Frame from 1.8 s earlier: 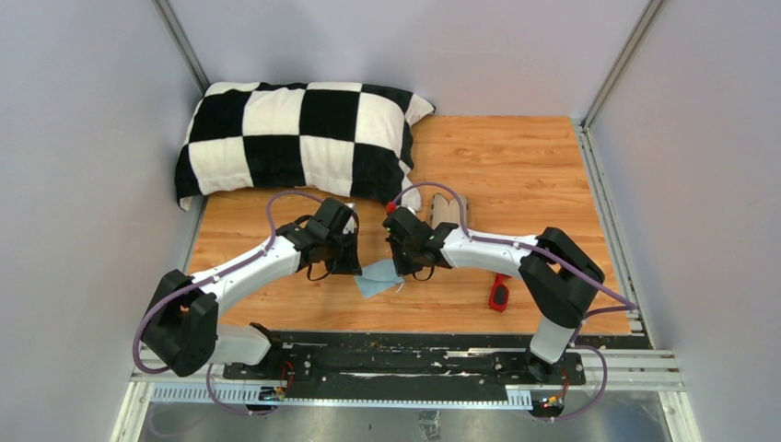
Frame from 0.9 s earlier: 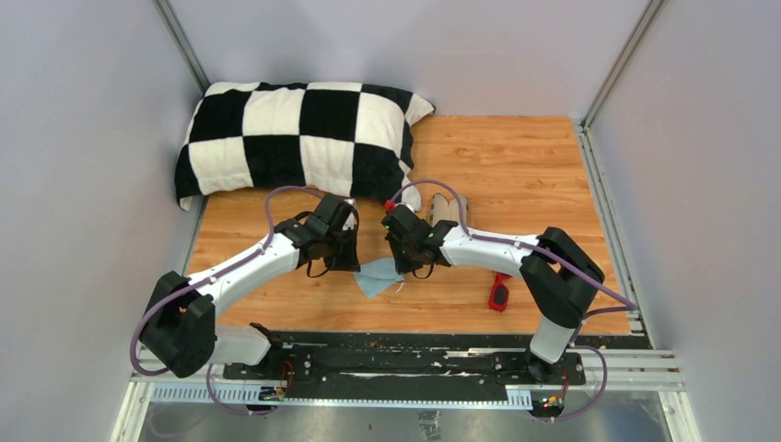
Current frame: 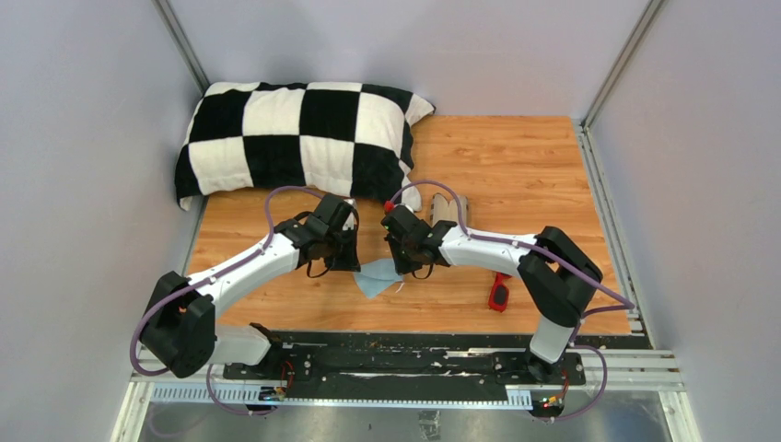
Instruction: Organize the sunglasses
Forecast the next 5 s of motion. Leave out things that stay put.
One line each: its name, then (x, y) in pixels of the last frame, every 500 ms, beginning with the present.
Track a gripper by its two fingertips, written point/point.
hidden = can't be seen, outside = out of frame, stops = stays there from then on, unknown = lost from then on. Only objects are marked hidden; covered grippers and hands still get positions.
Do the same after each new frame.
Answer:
robot's left gripper: (359, 269)/(359, 269) (359, 269)/(360, 269) (359, 249)/(359, 249) (358, 209)/(358, 209) (334, 281)/(357, 281) (326, 268)/(346, 268) (315, 271)/(333, 267) (316, 271)/(333, 266) (316, 271)/(333, 267) (318, 272)/(335, 268) (327, 264)/(347, 262)
robot's right gripper: (397, 270)/(399, 269) (398, 268)/(398, 268) (393, 248)/(393, 248) (393, 217)/(393, 217) (414, 284)/(422, 281) (391, 281)/(399, 277) (372, 298)/(378, 292) (372, 297)/(376, 293) (379, 294)/(379, 294) (400, 300)/(402, 298) (409, 275)/(416, 271)

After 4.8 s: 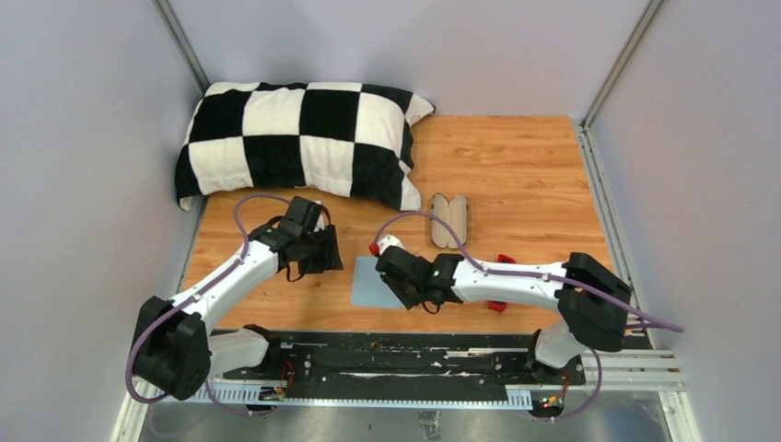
robot's left gripper: (323, 270)/(342, 266) (340, 258)/(358, 256) (348, 254)/(357, 254) (358, 252)/(363, 252) (358, 255)/(364, 255) (359, 258)/(359, 258) (357, 260)/(357, 260) (357, 259)/(357, 259) (358, 257)/(358, 257) (361, 246)/(362, 246) (360, 249)/(361, 249)
robot's right gripper: (404, 296)/(412, 288) (407, 263)/(413, 261) (406, 266)/(413, 264) (408, 265)/(415, 263) (413, 265)/(419, 263) (412, 262)/(419, 260) (403, 264)/(411, 262) (399, 259)/(405, 258) (402, 258)/(402, 258) (404, 251)/(404, 251) (408, 251)/(408, 251)

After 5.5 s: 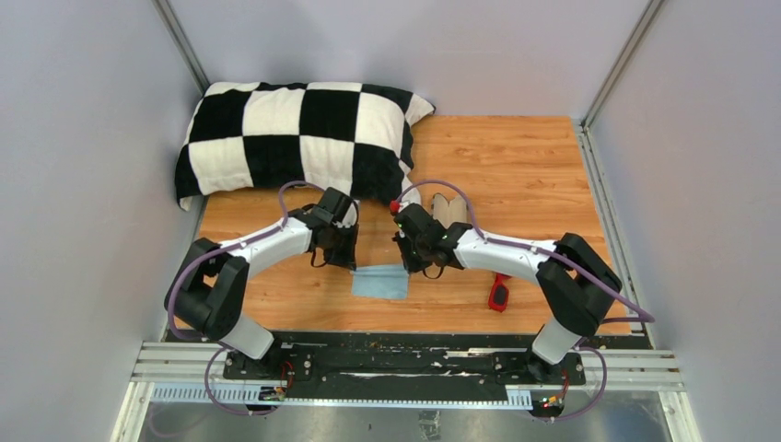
robot's left gripper: (355, 268)/(355, 268) (354, 277)/(354, 277) (356, 276)/(356, 276) (356, 277)/(356, 277) (348, 276)/(359, 277) (349, 270)/(359, 270) (342, 289)/(352, 288) (351, 290)/(359, 288) stops
robot's right gripper: (406, 266)/(406, 266) (405, 277)/(405, 277) (407, 275)/(407, 275) (407, 276)/(407, 276) (405, 279)/(409, 277) (402, 284)/(406, 282) (415, 285)/(423, 283) (416, 283)/(423, 282) (412, 285)/(420, 284) (411, 286)/(420, 286) (411, 291)/(419, 291)

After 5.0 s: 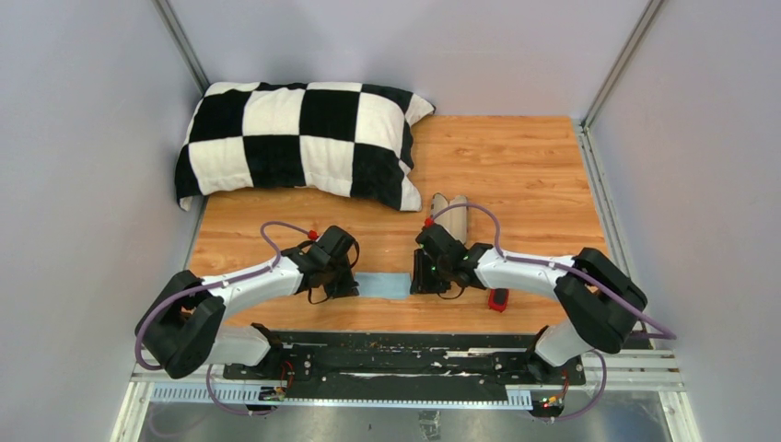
robot's right gripper: (411, 291)/(419, 291) (406, 290)/(411, 290) (408, 291)/(408, 291) (408, 291)/(408, 291) (406, 290)/(406, 290) (407, 290)/(409, 290) (406, 290)/(409, 290) (408, 290)/(408, 290) (407, 292)/(413, 290) (403, 291)/(407, 290) (447, 247)/(455, 247)

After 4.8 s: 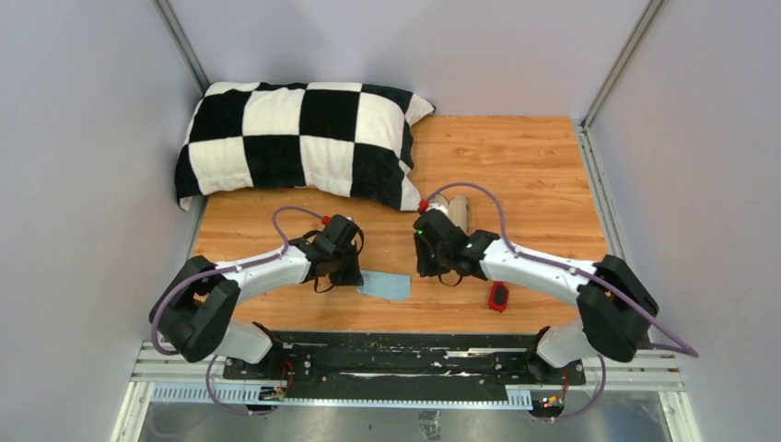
open beige glasses case: (449, 221) (449, 221) (451, 221) (442, 222) (436, 239) (433, 240) (432, 241) (432, 241) (431, 244) (442, 257) (445, 259)
robot's left gripper: (360, 282)/(362, 282) (357, 283)/(359, 282) (335, 281)/(352, 278) (334, 271)/(350, 270) (337, 273)/(353, 272) (340, 273)/(356, 271) (341, 271)/(357, 269) (341, 271)/(357, 269) (344, 271)/(360, 268) (348, 271)/(364, 268) (352, 272)/(368, 269)
robot's right gripper: (419, 268)/(426, 266) (464, 238)/(476, 238) (468, 231)/(478, 232) (458, 236)/(458, 236) (452, 243)/(467, 239) (454, 256)/(471, 256) (450, 262)/(466, 268) (443, 262)/(458, 268) (448, 268)/(460, 270) (461, 244)/(474, 243) (457, 238)/(472, 237)

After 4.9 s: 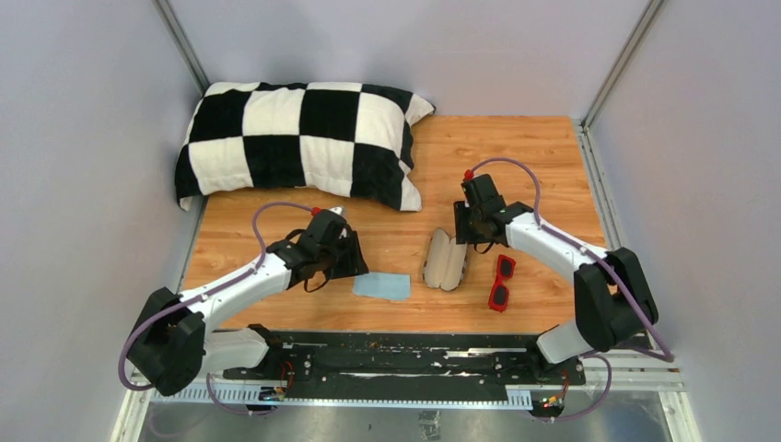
open beige glasses case: (445, 259) (445, 259) (445, 259) (440, 251) (437, 247) (438, 245) stops
robot's left gripper: (351, 272)/(367, 269) (342, 270)/(360, 267) (330, 270)/(348, 266) (328, 269)/(346, 265) (328, 271)/(346, 266) (330, 273)/(348, 269) (337, 276)/(360, 272) (345, 281)/(367, 278) (348, 281)/(365, 279) (352, 283)/(364, 281) (354, 286)/(363, 284)
robot's right gripper: (458, 238)/(473, 238) (439, 255)/(454, 255) (424, 278)/(437, 278) (424, 258)/(424, 258) (421, 263)/(421, 263) (430, 264)/(436, 258) (415, 261)/(428, 253) (409, 284)/(425, 279) (422, 274)/(437, 270) (411, 281)/(427, 279) (406, 287)/(418, 286)

